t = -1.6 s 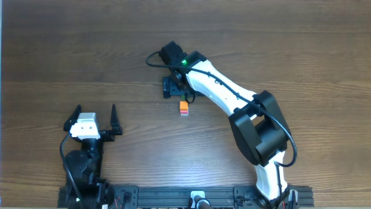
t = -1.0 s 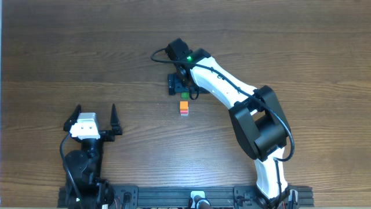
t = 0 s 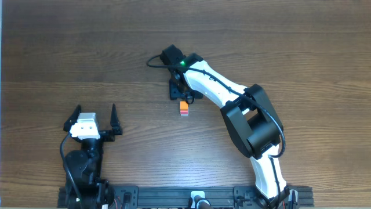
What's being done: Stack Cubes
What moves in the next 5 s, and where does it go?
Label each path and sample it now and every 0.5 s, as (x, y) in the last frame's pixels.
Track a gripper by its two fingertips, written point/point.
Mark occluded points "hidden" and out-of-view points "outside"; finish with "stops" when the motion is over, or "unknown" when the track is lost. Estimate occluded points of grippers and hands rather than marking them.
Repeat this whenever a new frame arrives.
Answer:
robot's right gripper: (178, 95)/(193, 94) (181, 95)/(190, 95) (182, 96)/(189, 95) (183, 96)/(188, 95) (183, 96)/(187, 95) (182, 91)/(186, 91) (185, 89)/(189, 89) (177, 100)/(182, 99) (182, 105)/(186, 104) stops

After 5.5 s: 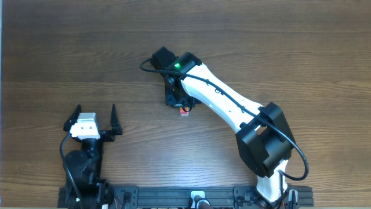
robot's right gripper: (181, 103)/(185, 103) (180, 104)/(185, 103) (179, 105)/(188, 105) (173, 106)/(195, 105) (169, 83)/(199, 81) (174, 76)/(200, 75) (172, 79)/(196, 76) (176, 83)/(195, 80) (183, 82)/(189, 81) (184, 81)/(187, 81) (185, 73)/(189, 73)

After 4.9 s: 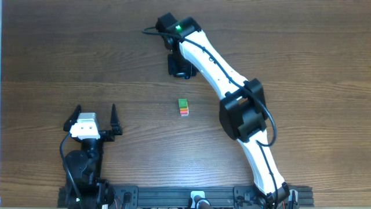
robot's right gripper: (184, 76)/(188, 75) (190, 69)/(195, 69) (185, 95)/(190, 95) (181, 100)/(186, 100) (179, 103)/(184, 103) stops

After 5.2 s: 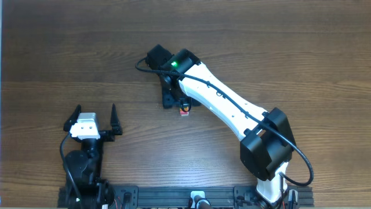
robot's right gripper: (173, 104)/(193, 102) (165, 89)/(193, 87) (218, 48)/(248, 47) (278, 46)/(315, 53) (280, 108)/(318, 112) (268, 111)/(305, 111) (263, 104)/(300, 102) (258, 102)/(293, 98) (256, 102)/(290, 98) (252, 107)/(284, 103) (252, 107)/(284, 103)

